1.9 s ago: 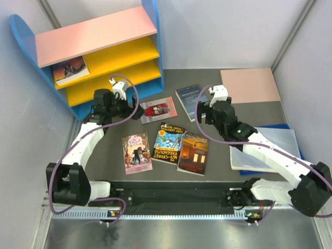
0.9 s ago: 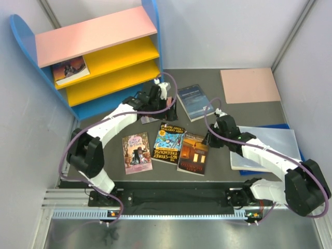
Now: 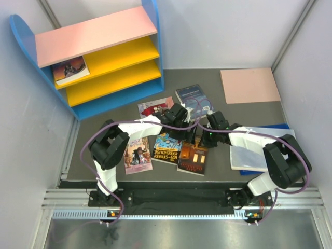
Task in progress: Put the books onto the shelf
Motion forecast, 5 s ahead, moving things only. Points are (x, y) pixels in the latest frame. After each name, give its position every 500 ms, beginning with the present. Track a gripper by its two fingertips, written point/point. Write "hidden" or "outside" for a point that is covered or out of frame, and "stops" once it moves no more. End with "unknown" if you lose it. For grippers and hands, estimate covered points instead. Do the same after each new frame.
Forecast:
orange-brown paperback book: (194, 154) (195, 154) (200, 156) (202, 156) (202, 156) (202, 156) (202, 156) (204, 156) (205, 157) stops
robot's left gripper: (182, 141)/(194, 144) (184, 141)/(197, 145) (191, 145)/(203, 149) (190, 147)/(202, 151) (193, 147)/(204, 151) (191, 150)/(200, 152) (191, 150)/(199, 152) (197, 156)/(205, 157) (196, 152)/(206, 154) (181, 143)/(192, 142) (189, 142)/(197, 140)
robot's right gripper: (199, 146)/(199, 146) (200, 146)/(200, 146) (207, 147)/(207, 147) (207, 147)/(207, 147) (207, 147)/(207, 147) (206, 147)/(206, 147) (206, 147)/(206, 147) (206, 146)/(206, 146) (205, 146)/(205, 146) stops

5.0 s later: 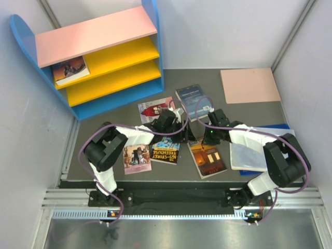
orange-brown paperback book: (207, 157) (207, 157) (207, 157) (201, 152) (196, 147) (195, 143) (192, 142) (189, 132) (187, 111) (185, 106) (184, 102)
robot's left gripper: (188, 142)/(197, 140) (192, 141)/(199, 140) (197, 145)/(197, 145) (194, 141)/(194, 141) (192, 132)/(192, 132) (192, 130)/(192, 130) (192, 131)/(192, 131) (181, 123)/(191, 126) (163, 122)/(176, 125) (172, 118)/(181, 122) (175, 119)/(182, 123)
robot's right gripper: (203, 144)/(203, 144) (202, 144)/(202, 144) (201, 143)/(201, 143) (206, 138)/(213, 138) (206, 138)/(215, 138) (201, 140)/(207, 137) (199, 139)/(200, 138) (197, 128)/(197, 128) (197, 106)/(197, 106) (195, 103)/(195, 103) (193, 98)/(193, 98)

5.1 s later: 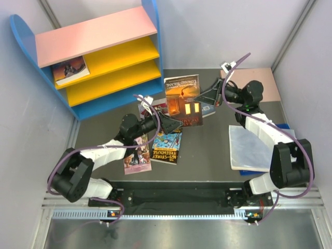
orange-brown paperback book: (183, 101) (184, 99) (175, 66) (158, 26) (134, 6) (131, 10) (134, 18) (133, 22) (132, 27) stops
robot's left gripper: (176, 119)/(183, 122) (182, 119)/(182, 119) (174, 92)/(175, 92) (159, 49)/(161, 49) (139, 24)/(139, 22) (134, 22)/(133, 20) (135, 29)/(130, 11) (133, 33)/(130, 15) (132, 44)/(135, 29) (130, 54)/(135, 41) (122, 67)/(128, 54)
robot's right gripper: (193, 98)/(193, 98) (193, 96)/(193, 96) (195, 97)/(198, 94) (197, 109)/(201, 106) (198, 121)/(202, 119) (199, 125)/(203, 122) (199, 126)/(203, 123) (199, 129)/(203, 127) (199, 129)/(203, 126) (199, 131)/(203, 128) (199, 134)/(202, 131)

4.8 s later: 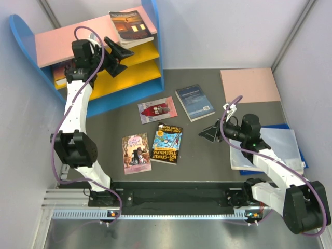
orange-brown paperback book: (131, 29) (131, 29) (131, 29) (131, 29) (133, 27) (135, 25) stops
robot's left gripper: (126, 66)/(132, 53) (119, 65)/(121, 58) (115, 56)/(115, 56) (111, 44)/(111, 44) (118, 36)/(118, 36) (123, 31)/(123, 31) (123, 27)/(123, 27) (106, 47)/(107, 46) (116, 102)/(123, 97) (137, 128)/(150, 123) (153, 145)/(165, 143)
robot's right gripper: (199, 133)/(203, 130) (199, 135)/(202, 132) (198, 134)/(202, 132) (198, 135)/(202, 132) (199, 136)/(203, 133) (200, 137)/(204, 134) (200, 139)/(204, 136) (200, 139)/(204, 137) (174, 129)/(174, 129) (175, 135)/(175, 135) (176, 135)/(176, 135)

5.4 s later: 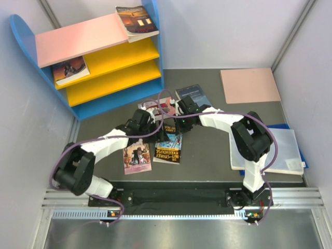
black and blue Treehouse book: (169, 143) (171, 144) (174, 138) (177, 131) (178, 127) (180, 126) (181, 126) (181, 124) (183, 120) (184, 117) (186, 111)
robot's left gripper: (158, 141)/(169, 140) (164, 145)/(170, 144) (170, 142)/(171, 141) (172, 131)/(173, 131) (172, 129)/(173, 128) (177, 128)/(178, 128) (172, 129)/(180, 129) (170, 130)/(180, 132) (175, 130)/(182, 133) (179, 134)/(183, 136) (181, 133)/(182, 133)
robot's right gripper: (176, 135)/(176, 135) (176, 135)/(176, 135) (181, 137)/(183, 136) (185, 131)/(188, 129) (185, 124)/(185, 124) (183, 124)/(184, 122) (182, 123)/(182, 123) (183, 120)/(183, 119) (185, 116)/(185, 116) (187, 112)/(187, 111) (189, 109)/(189, 109)

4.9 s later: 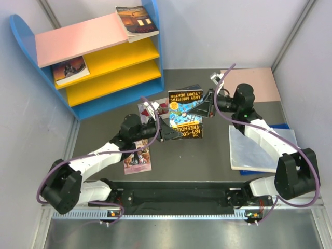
black and blue Treehouse book: (186, 114) (187, 98) (182, 53) (153, 4) (132, 3) (131, 12) (132, 16) (135, 16) (132, 17) stops
robot's left gripper: (181, 134)/(181, 134) (182, 119)/(183, 119) (179, 77)/(181, 78) (151, 21)/(152, 20) (134, 18)/(134, 16) (132, 28)/(132, 25) (135, 33)/(135, 27) (132, 30)/(131, 15) (124, 31)/(127, 17) (122, 39)/(128, 27) (111, 42)/(117, 34)
robot's right gripper: (188, 110)/(189, 109) (194, 107)/(196, 103) (202, 114)/(206, 110) (203, 125)/(206, 121) (203, 127)/(207, 124) (203, 128)/(207, 124) (202, 128)/(206, 124) (202, 130)/(206, 126) stops

